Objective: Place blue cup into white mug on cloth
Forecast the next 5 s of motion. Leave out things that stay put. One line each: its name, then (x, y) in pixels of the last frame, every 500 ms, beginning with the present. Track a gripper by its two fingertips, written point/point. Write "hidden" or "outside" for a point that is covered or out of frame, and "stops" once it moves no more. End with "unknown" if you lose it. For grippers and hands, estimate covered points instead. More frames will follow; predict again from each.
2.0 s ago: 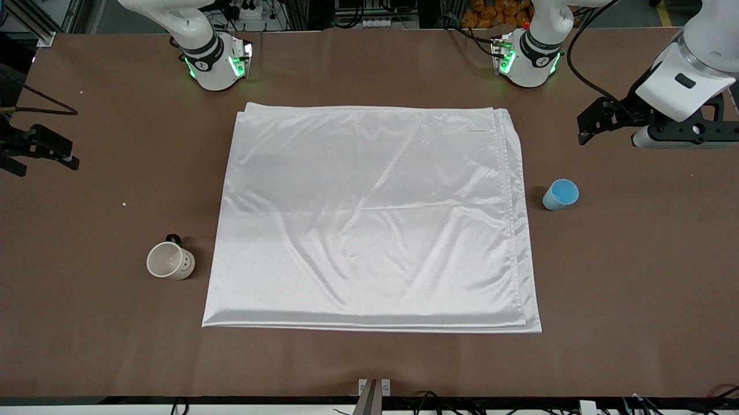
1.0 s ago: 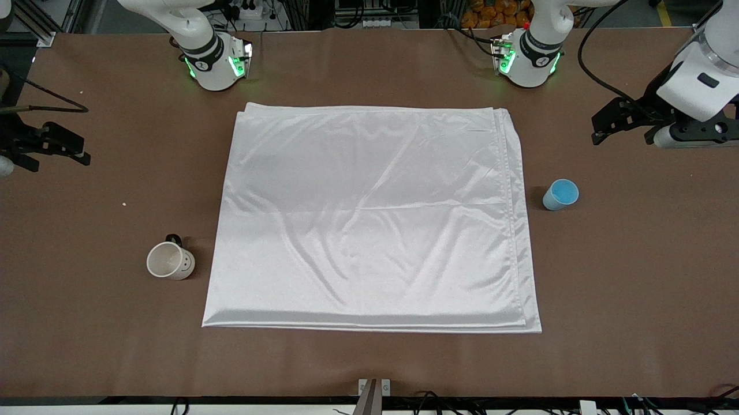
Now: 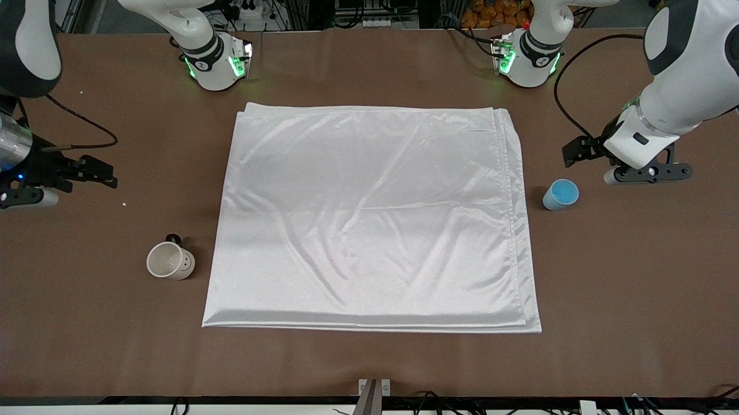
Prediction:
white mug: (171, 259) (171, 259) (171, 259) (171, 259) (171, 259) (171, 260) (172, 261) (176, 263) (214, 257) (290, 237) (349, 223)
blue cup: (560, 195) (560, 195) (560, 195) (560, 195) (560, 195) (560, 195) (559, 197) (561, 203) (578, 208) (607, 207) (626, 207)
robot's left gripper: (567, 164)/(608, 162) (561, 175)/(598, 172) (550, 184)/(584, 182) (538, 191)/(569, 189) (531, 195)/(561, 193) (531, 195)/(556, 193) (541, 196)/(554, 195) (549, 201)/(550, 201) (568, 208)/(569, 208) (599, 204)/(601, 204) (617, 202)/(618, 202)
robot's right gripper: (73, 188)/(114, 184) (108, 208)/(144, 206) (125, 220)/(160, 218) (136, 229)/(169, 227) (144, 235)/(176, 233) (150, 239)/(178, 237) (164, 242)/(174, 241) (170, 247)/(177, 247) (199, 238)/(206, 237) (289, 210)/(297, 209) (349, 202)/(355, 201)

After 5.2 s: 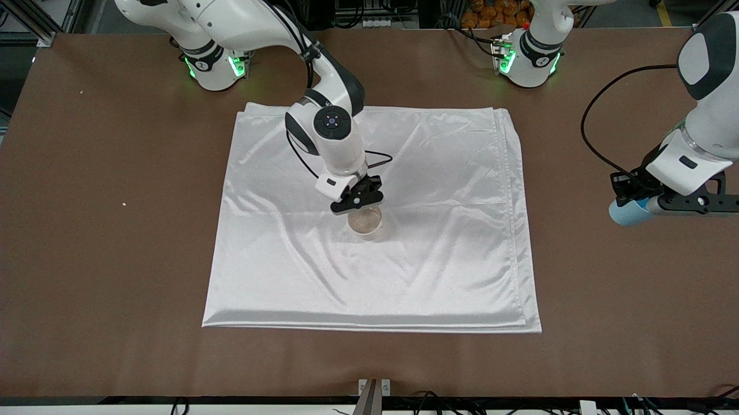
blue cup: (630, 209) (633, 214) (605, 216) (553, 220) hidden hidden (379, 220) (375, 219) hidden (371, 220) (371, 220)
robot's left gripper: (619, 204)/(621, 204) (621, 209)/(622, 209) (591, 209)/(593, 210) (501, 220)/(502, 220) (414, 219)/(416, 219) (372, 224)/(373, 224) (358, 217)/(360, 217) (362, 209)/(363, 209) (354, 210)/(372, 209) (379, 199)/(412, 197) (439, 171)/(481, 166)
robot's right gripper: (357, 203)/(363, 201) (360, 203)/(370, 201) (331, 188)/(366, 182) (259, 175)/(301, 174) (190, 156)/(234, 161) (132, 147)/(179, 151) (66, 144)/(117, 145) (36, 140)/(87, 140) (37, 146)/(88, 145) (53, 151)/(101, 148) (69, 156)/(116, 152)

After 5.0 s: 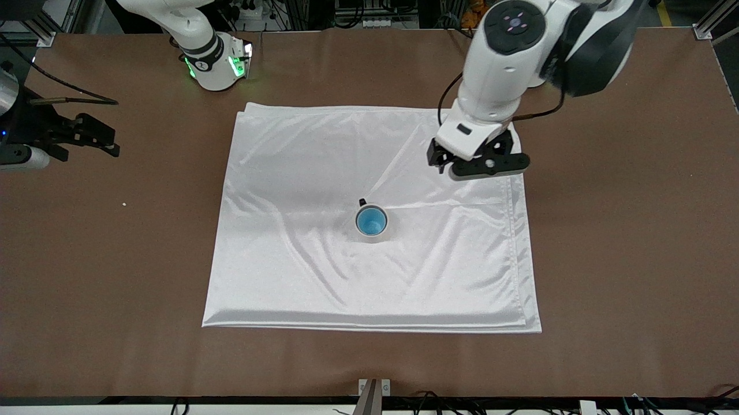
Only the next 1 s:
robot's left gripper: (441, 170)/(483, 165) (534, 141)/(580, 140) (580, 135)/(630, 133)

